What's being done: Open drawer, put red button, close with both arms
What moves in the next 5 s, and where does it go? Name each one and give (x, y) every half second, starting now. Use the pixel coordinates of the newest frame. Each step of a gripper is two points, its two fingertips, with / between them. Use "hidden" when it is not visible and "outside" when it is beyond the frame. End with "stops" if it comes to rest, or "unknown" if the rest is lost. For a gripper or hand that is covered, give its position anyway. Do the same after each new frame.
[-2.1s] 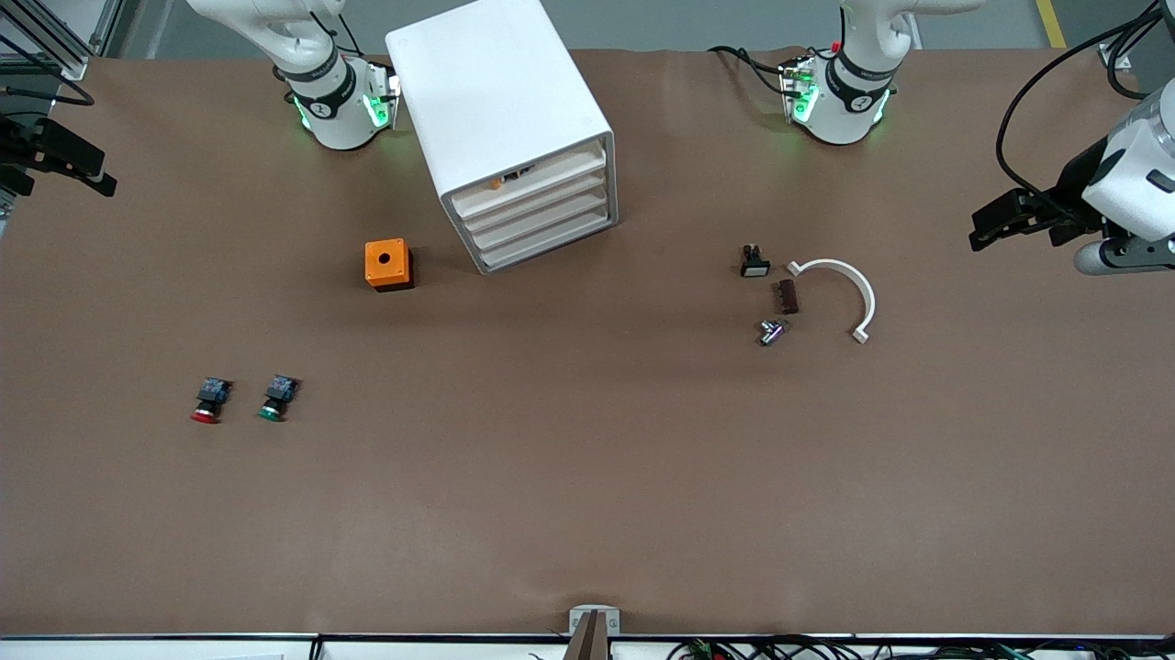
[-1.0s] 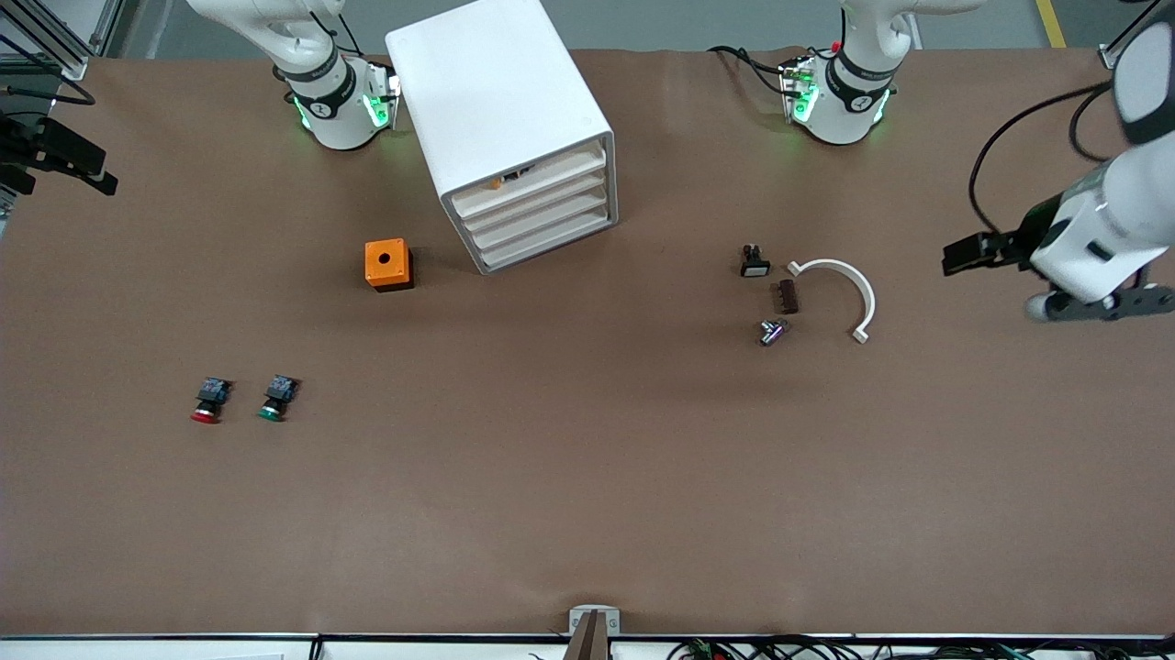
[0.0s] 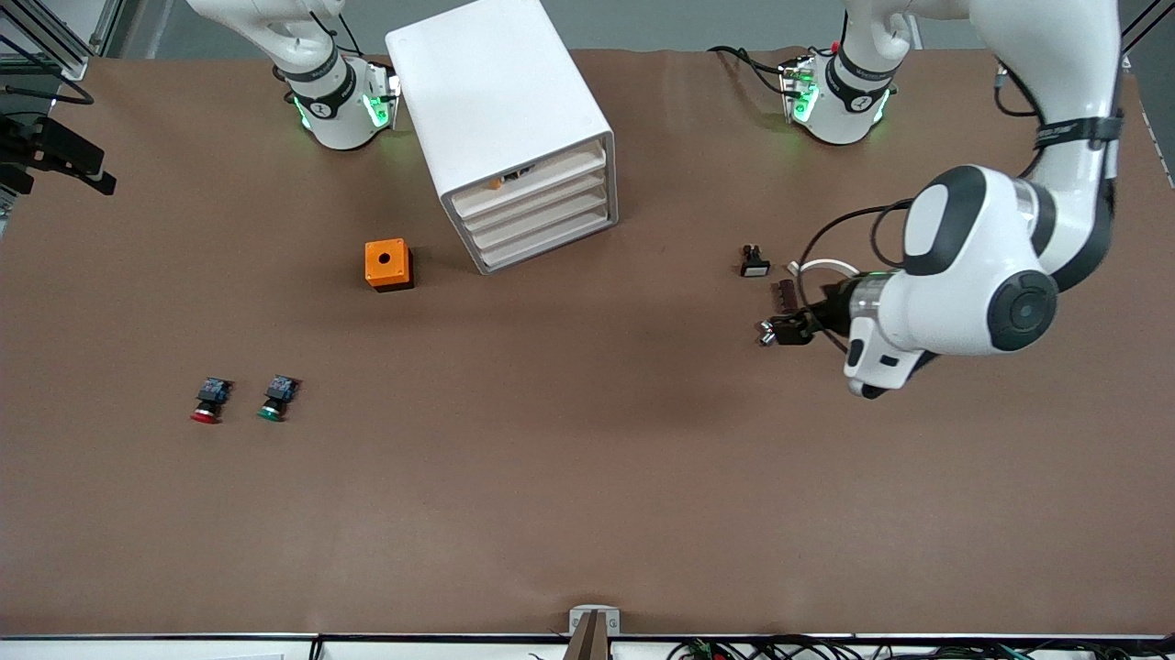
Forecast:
red push button: (211, 400) (211, 400) (211, 400) (211, 400) (211, 400) (211, 400) (211, 400) (211, 400) (217, 395) (250, 371) (343, 328)
white cabinet drawer: (507, 143) (507, 143) (507, 143) (507, 143) (507, 143) (507, 143) (507, 143) (509, 147) (512, 155) (524, 180) (535, 203)
robot's left gripper: (776, 323)/(823, 293) (704, 334)/(726, 281) (663, 322)/(663, 274) (612, 261)/(610, 223) (585, 219)/(584, 186) (578, 200)/(578, 182) (568, 177)/(568, 164) (570, 175)/(570, 171) (575, 182)/(574, 179) (586, 210)/(586, 205) (594, 232)/(594, 228)
robot's right gripper: (34, 187)/(111, 188) (54, 237)/(121, 244) (61, 319)/(122, 328) (111, 361)/(163, 371) (147, 383)/(194, 394) (171, 385)/(216, 397) (183, 384)/(226, 396) (196, 384)/(226, 393) (203, 384)/(222, 390) (247, 356)/(265, 367) (349, 301)/(366, 316)

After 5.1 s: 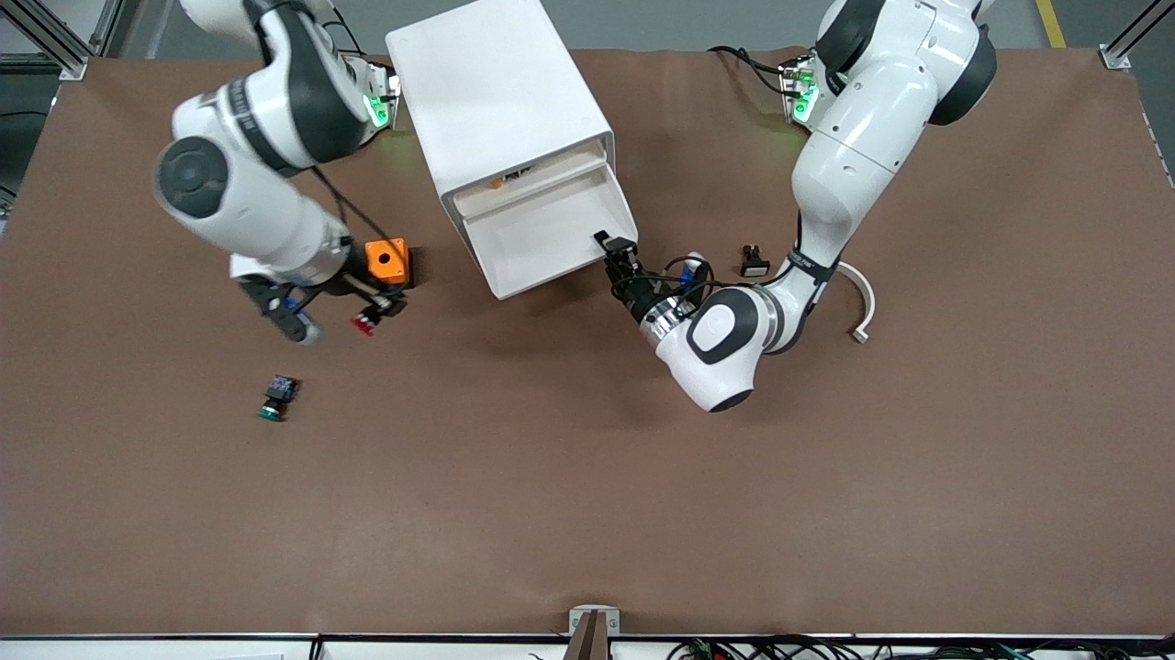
red push button: (374, 313) (472, 271) (523, 256) (543, 252) (554, 244) (560, 238) (560, 238) (560, 238) (560, 238) (551, 226) hidden
white cabinet drawer: (538, 209) (544, 219) (545, 220) (545, 220) (545, 220) (545, 220) (545, 220) (545, 220) (545, 220) (536, 206) (520, 171)
robot's left gripper: (597, 238)/(597, 233) (604, 253)/(604, 243) (606, 275)/(610, 241) (611, 298)/(630, 253) (634, 308)/(669, 264) (623, 333)/(667, 299) (602, 344)/(649, 319) (581, 338)/(630, 317) (562, 312)/(610, 295) (543, 290)/(590, 272) (517, 249)/(561, 228)
robot's right gripper: (385, 289)/(402, 305) (493, 244)/(510, 259) (525, 235)/(541, 250) (549, 234)/(564, 249) (561, 221)/(577, 236) (539, 207)/(581, 238) (421, 245)/(476, 273) (250, 289)/(315, 305) (120, 287)/(187, 289) (88, 277)/(156, 280) (40, 263)/(113, 268)

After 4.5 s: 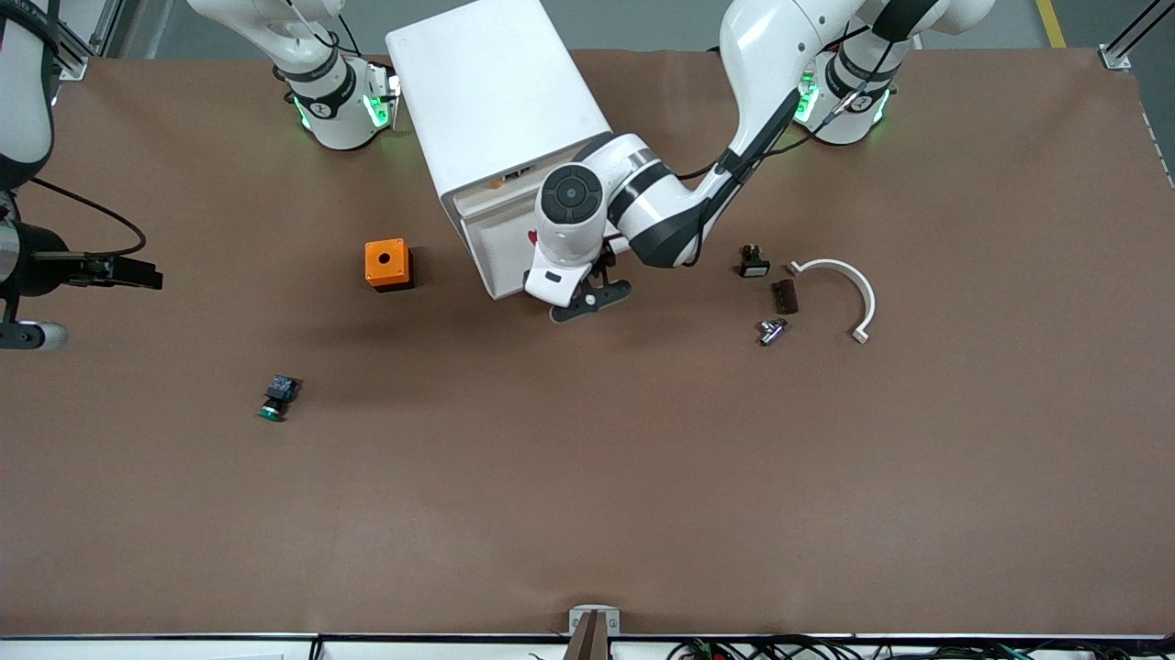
white cabinet drawer: (536, 207) (520, 171) (508, 145) stops
robot's left gripper: (544, 291)/(590, 272) (517, 250)/(562, 229) (508, 235)/(550, 211) (507, 234)/(549, 209) (514, 258)/(556, 229) (623, 305)/(669, 271) (746, 273)/(807, 251) (834, 224)/(903, 217) (931, 181)/(1001, 182) (952, 186)/(1022, 186) (985, 196)/(1060, 196)
robot's right gripper: (88, 278)/(157, 280) (41, 263)/(114, 269) (25, 221)/(101, 228) (34, 204)/(108, 208) (35, 194)/(110, 196) (36, 190)/(108, 191) (37, 186)/(109, 186) (31, 185)/(104, 185) (35, 186)/(108, 185) (23, 184)/(99, 185) (24, 184)/(100, 185)

